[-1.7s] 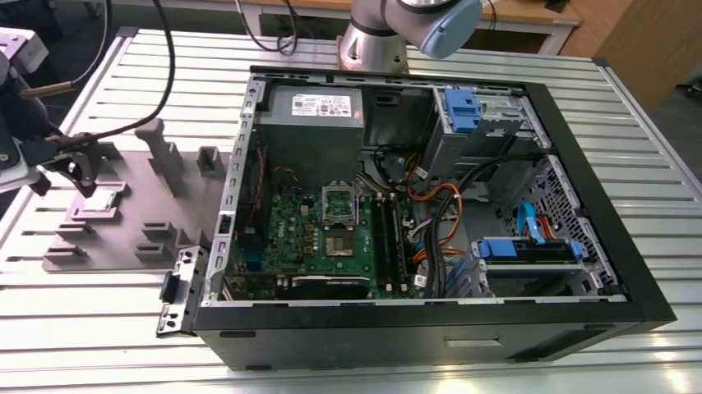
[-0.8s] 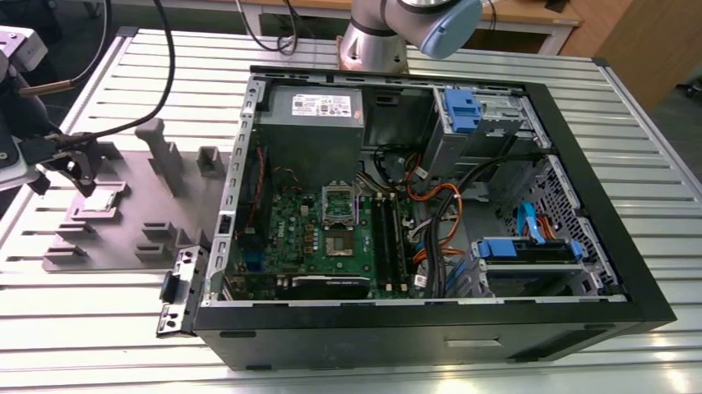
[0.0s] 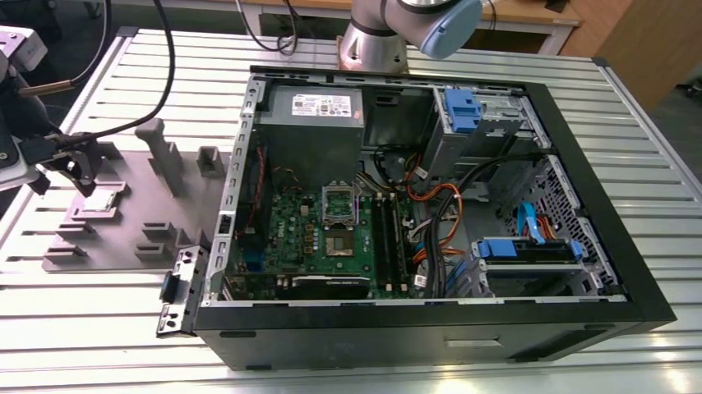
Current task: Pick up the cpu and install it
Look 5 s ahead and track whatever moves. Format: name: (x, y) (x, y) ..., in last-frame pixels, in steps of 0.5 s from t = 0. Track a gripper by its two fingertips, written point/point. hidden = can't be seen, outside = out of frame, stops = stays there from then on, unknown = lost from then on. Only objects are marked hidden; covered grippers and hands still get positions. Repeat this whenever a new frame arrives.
gripper: (96, 198)/(54, 197) (96, 198)/(54, 197) (96, 198)/(54, 197) (96, 197)/(55, 195) (97, 196)/(56, 194) (98, 194)/(57, 192) (99, 193)/(57, 193) (102, 191)/(61, 190) (104, 192)/(64, 192) (107, 194)/(68, 193) (110, 195)/(71, 194)

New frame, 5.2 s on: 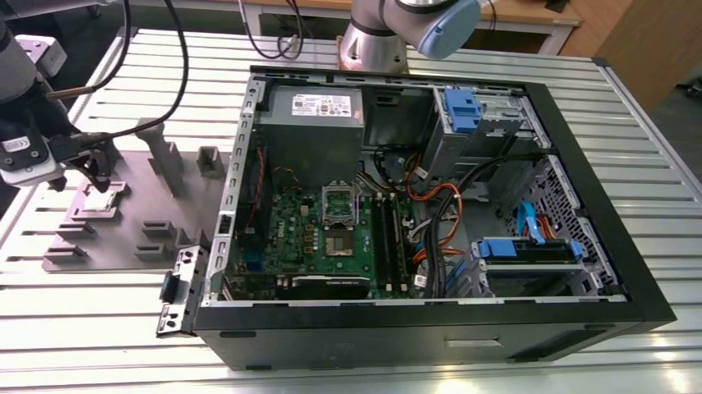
gripper: (111, 194)/(72, 193) (111, 194)/(72, 194) (112, 196)/(74, 195) (114, 198)/(76, 197) (115, 198)/(77, 198) (115, 198)/(77, 197) (117, 199)/(80, 198) (119, 201)/(82, 200) stops

